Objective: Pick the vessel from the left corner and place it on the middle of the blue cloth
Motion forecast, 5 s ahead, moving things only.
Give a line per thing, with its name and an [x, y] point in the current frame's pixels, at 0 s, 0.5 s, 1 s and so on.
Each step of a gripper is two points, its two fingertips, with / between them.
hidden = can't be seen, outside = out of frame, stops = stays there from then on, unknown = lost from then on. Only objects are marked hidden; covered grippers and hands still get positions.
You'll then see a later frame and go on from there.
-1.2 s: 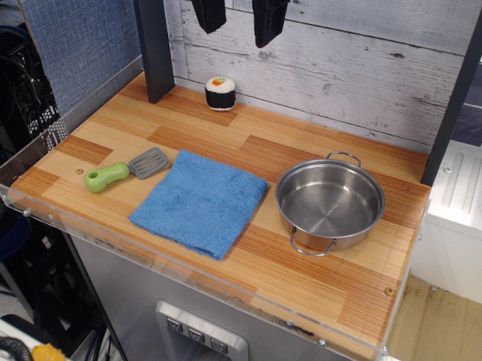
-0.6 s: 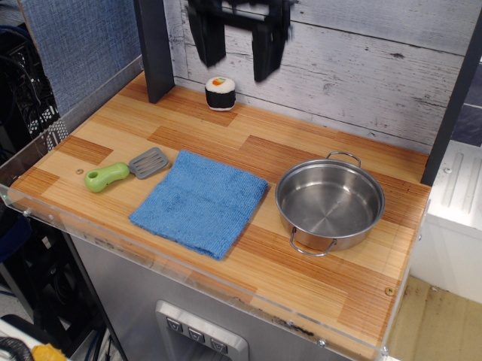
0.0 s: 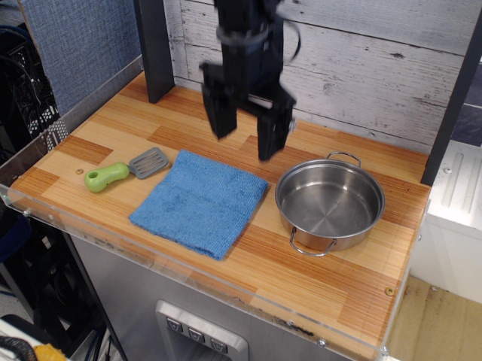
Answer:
steel pot: [329, 205] [329, 205] [329, 205] [323, 215] [314, 195] [255, 132] [220, 152] [207, 173] [196, 175] [194, 182] [197, 190]
black robot gripper: [224, 135]/[267, 157] [252, 168]/[293, 193] [255, 196]/[296, 217] [265, 206]/[282, 217] [260, 186]/[271, 195] [204, 134]/[215, 141] [169, 150]/[181, 157] [156, 166]/[167, 172] [145, 166]/[157, 172] [144, 174]/[156, 180] [145, 178]/[163, 183]

